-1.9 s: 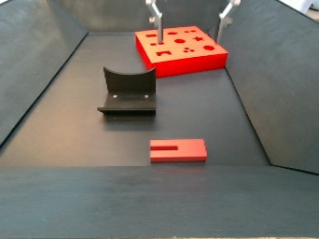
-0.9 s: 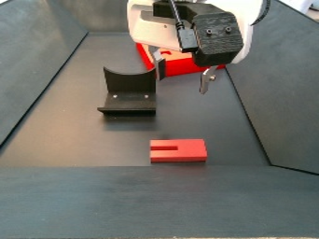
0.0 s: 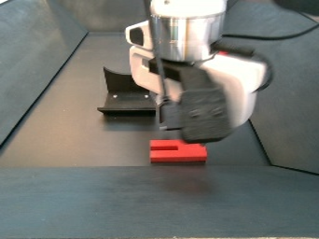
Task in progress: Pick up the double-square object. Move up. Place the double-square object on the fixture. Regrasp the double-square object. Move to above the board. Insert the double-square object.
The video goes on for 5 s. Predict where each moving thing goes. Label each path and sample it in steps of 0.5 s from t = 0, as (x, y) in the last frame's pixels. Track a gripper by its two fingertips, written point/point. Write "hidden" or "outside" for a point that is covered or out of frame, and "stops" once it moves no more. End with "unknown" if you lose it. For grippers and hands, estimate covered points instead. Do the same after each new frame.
red two-pronged block: (178, 150) (180, 151) (180, 151) (180, 151) (180, 149) (179, 146) (179, 141) (179, 135) (179, 120) (180, 99) (178, 79)
gripper: (165, 122)/(200, 141) (170, 130)/(195, 156) (176, 133)/(198, 161) (179, 130)/(189, 161) (186, 130)/(198, 161) (190, 136)/(195, 149) (190, 134)/(195, 148) (190, 130)/(196, 144) (192, 115)/(199, 129) (195, 95)/(202, 110) (200, 68)/(209, 81)

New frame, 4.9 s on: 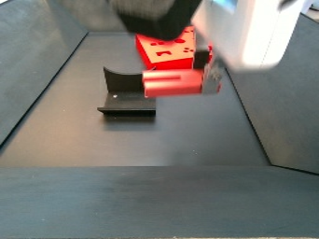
red two-pronged block: (181, 82) (162, 64) (143, 46) (125, 32) (115, 33) (122, 34) (127, 34) (129, 45) (129, 70) (129, 86) (129, 87)
gripper: (199, 75)/(207, 88) (180, 47)/(191, 57) (151, 31)/(165, 38) (132, 25)/(147, 30) (115, 23)/(133, 28) (117, 21)/(136, 25) (118, 21)/(137, 22) (120, 30)/(139, 30) (121, 60)/(138, 60) (120, 74)/(136, 74) (110, 71)/(145, 71)

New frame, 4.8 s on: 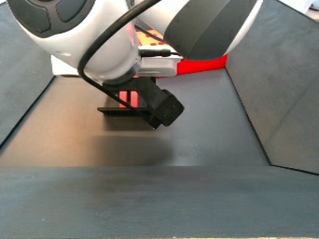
gripper: (114, 75)/(143, 75) (106, 55)/(144, 55) (102, 29)/(144, 29) (104, 5)/(145, 3) (104, 8)/(145, 4) (104, 11)/(146, 5) (104, 11)/(147, 6) (104, 8)/(148, 5) (103, 6)/(148, 4) (108, 27)/(151, 23) (113, 57)/(152, 53)

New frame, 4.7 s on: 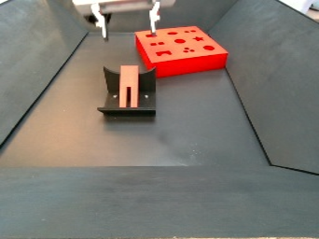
red two-pronged block: (129, 87) (129, 87) (129, 87) (125, 74) (115, 45) hidden hidden hidden hidden hidden hidden
gripper: (111, 41)/(152, 37) (113, 66)/(151, 62) (113, 81)/(149, 78) (117, 69)/(134, 68) (107, 35)/(126, 36) outside outside outside outside outside outside

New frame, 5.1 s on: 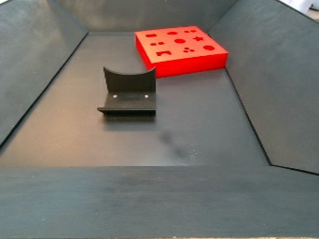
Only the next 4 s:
red two-pronged block: hidden hidden (161, 1) (162, 8) (160, 13) (158, 18) (158, 25) (157, 28) (156, 36)
gripper: outside outside outside (156, 2)/(169, 1) (155, 8)/(167, 6) (151, 14)/(163, 13) (152, 22)/(164, 20) (151, 24)/(163, 23) (149, 32)/(161, 31)

